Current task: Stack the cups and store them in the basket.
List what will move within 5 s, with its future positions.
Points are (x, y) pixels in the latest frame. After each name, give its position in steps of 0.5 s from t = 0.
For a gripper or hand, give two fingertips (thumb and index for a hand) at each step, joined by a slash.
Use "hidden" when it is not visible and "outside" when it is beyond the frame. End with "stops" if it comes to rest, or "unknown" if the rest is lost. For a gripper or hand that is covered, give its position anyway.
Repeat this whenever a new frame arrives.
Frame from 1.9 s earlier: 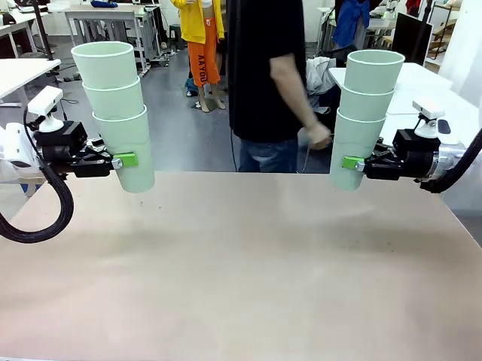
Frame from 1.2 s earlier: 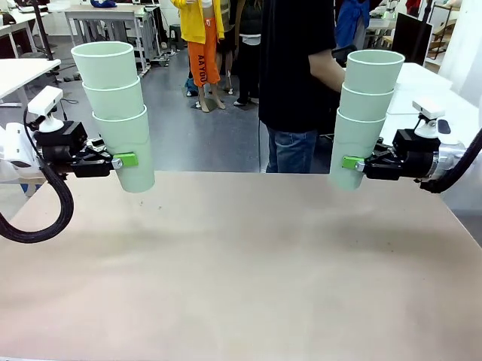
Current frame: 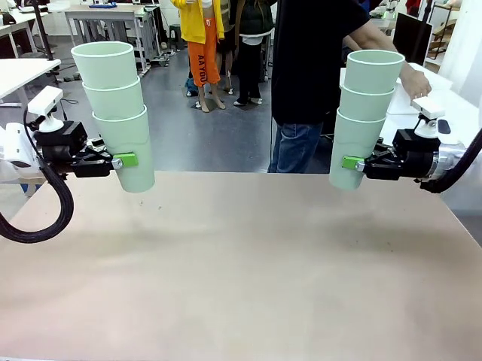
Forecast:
white plastic basket: (411, 89) (409, 86) (396, 76) (371, 66) (357, 65) (333, 80) (309, 95) (286, 114) (263, 150) (246, 179) (246, 182)
hand on the left: (429, 84)/(427, 96) (425, 79)/(422, 92) (410, 64)/(409, 77) (378, 47)/(376, 58) (355, 46)/(350, 59) (309, 57)/(306, 71) (264, 68)/(262, 83) (222, 84)/(223, 98) (193, 117)/(199, 131) (170, 143)/(180, 158) (167, 146)/(178, 159)
hand on the right: outside outside (380, 46)/(382, 52) (363, 36)/(361, 42) (367, 36)/(364, 44) (359, 49)/(354, 60) (350, 63)/(344, 76) (341, 81)/(333, 96) (329, 120)/(317, 131) (319, 151)/(305, 159) (323, 150)/(307, 162)

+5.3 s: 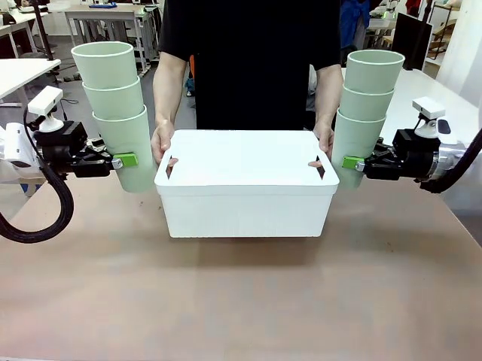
stack of green cups: (362, 117) (362, 117) (362, 117) (361, 111) (309, 97) (276, 139) (264, 162) (258, 180) (251, 193) (252, 192) (253, 189)
white plastic basket: (246, 183) (244, 185) (244, 178) (241, 174) (239, 173) (238, 174) (239, 175) (239, 175) (236, 177) (237, 176) (241, 172)
hand on the left: (166, 148)/(178, 160) (168, 139)/(178, 153) (181, 113)/(187, 131) (188, 99)/(191, 118) (188, 98)/(190, 119) (189, 101)/(190, 121) (190, 102)/(191, 121) (191, 103)/(192, 122) (190, 108)/(191, 126) (190, 107)/(191, 125) (187, 105)/(190, 123)
hand on the right: (325, 149)/(309, 164) (322, 158)/(309, 178) (324, 169)/(310, 188) (322, 177)/(307, 189) (322, 178)/(306, 189) (322, 181)/(306, 192) (322, 182)/(306, 194) (323, 182)/(307, 195) (319, 183)/(304, 197) (319, 183)/(304, 195) (324, 176)/(309, 188)
robot's right gripper: (334, 146)/(340, 160) (334, 146)/(340, 160) (334, 146)/(340, 160) (334, 141)/(340, 156) (305, 130)/(305, 145) (283, 164)/(281, 183) (271, 190)/(267, 211) (264, 203)/(260, 225) (262, 196)/(258, 221) (267, 177)/(263, 203) (295, 130)/(289, 152)

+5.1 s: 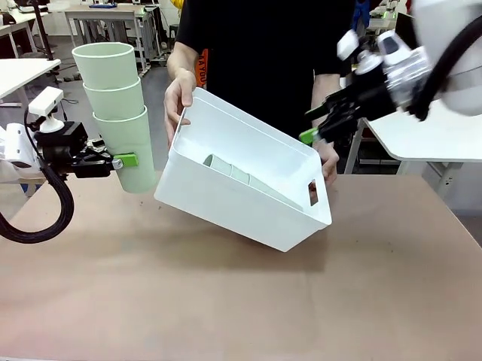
stack of green cups: (118, 114) (118, 114) (118, 114) (118, 114) (118, 114) (126, 110) (165, 89) (203, 76) (232, 99) (243, 126) (252, 142)
stack of green cups: (254, 189) (260, 178) (267, 174) (269, 179) (252, 187) hidden hidden hidden hidden hidden hidden
white plastic basket: (242, 171) (251, 166) (261, 161) (271, 158) (276, 153) (277, 150) (275, 153) (274, 155) (271, 154) stops
hand on the left: (187, 105)/(190, 123) (180, 110)/(186, 127) (176, 120)/(187, 136) (179, 136)/(192, 150) (183, 146)/(197, 159) (184, 148)/(199, 161) (184, 150)/(197, 164) (184, 151)/(195, 166) (180, 153)/(193, 166) stops
hand on the right: (325, 175)/(310, 187) (336, 147)/(324, 160) (345, 121)/(335, 136) (348, 99)/(342, 117) (347, 83)/(343, 102) (344, 75)/(341, 94) (341, 78)/(339, 97) (338, 80)/(336, 100) (335, 80)/(332, 100) (332, 80)/(330, 99) (328, 80)/(326, 98)
robot's left gripper: (140, 160)/(149, 140) (140, 160)/(149, 140) (140, 160)/(149, 140) (140, 160)/(149, 140) (140, 160)/(149, 140) (140, 160)/(149, 140) (162, 134)/(166, 116) (201, 120)/(202, 102) (221, 136)/(221, 118) (232, 157)/(231, 138) (238, 170)/(238, 151)
robot's right gripper: (304, 121)/(298, 141) (375, 99)/(375, 110) (392, 117)/(396, 129) stops

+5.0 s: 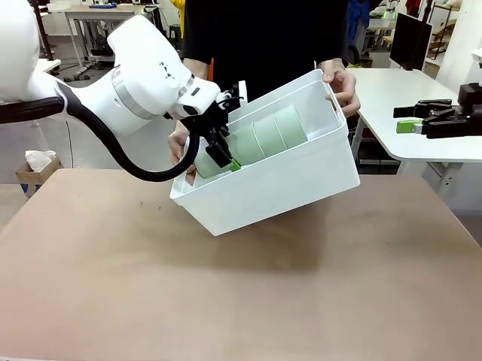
stack of green cups: (252, 142) (255, 154) (258, 164) (256, 166) (249, 159) (252, 151) (254, 143) (256, 136) hidden hidden hidden
white plastic basket: (267, 154) (267, 158) (268, 160) (267, 159) (264, 154) (264, 148) (264, 142) (264, 133) (267, 113) (316, 63) (349, 40)
hand on the left: (179, 154)/(194, 168) (181, 158)/(196, 171) (183, 160)/(197, 173) (181, 154)/(194, 167) (173, 133)/(186, 148) (175, 117)/(187, 133) (176, 101)/(187, 118) (178, 85)/(188, 103) (181, 66)/(191, 83) (228, 24)/(240, 42) (299, 13)/(311, 30)
hand on the right: (328, 80)/(326, 98) (327, 87)/(326, 104) (327, 92)/(326, 109) (331, 91)/(329, 109) (337, 93)/(333, 113) (340, 93)/(335, 113) (342, 93)/(337, 112) (344, 89)/(338, 108) (344, 70)/(340, 89) (351, 20)/(357, 29) (363, 3)/(369, 8)
robot's left gripper: (238, 170)/(238, 151) (243, 175)/(242, 154) (245, 165)/(243, 143) (237, 120)/(233, 100) (181, 74)/(182, 59) (125, 106)/(135, 92) (116, 111)/(128, 96) stops

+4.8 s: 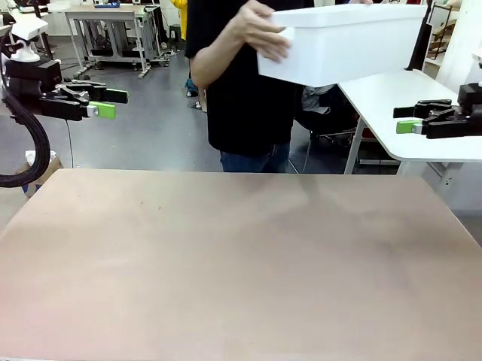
white plastic basket: (341, 44) (361, 34) (382, 47) (403, 59) (423, 72) (418, 83) (415, 90) stops
hand on the left: (273, 11)/(285, 29) (339, 16)/(349, 30) (370, 31)/(378, 44) (401, 46)/(407, 58) (432, 62)/(436, 72) (429, 74)/(433, 85) (427, 82)/(430, 93) (412, 90)/(414, 100) (343, 120)/(338, 129) (325, 129)/(320, 138) (314, 133)/(308, 143)
hand on the right: (363, 3)/(369, 8) outside outside outside (393, 44)/(398, 52) (392, 54)/(397, 63) (392, 60)/(397, 69) outside outside outside outside

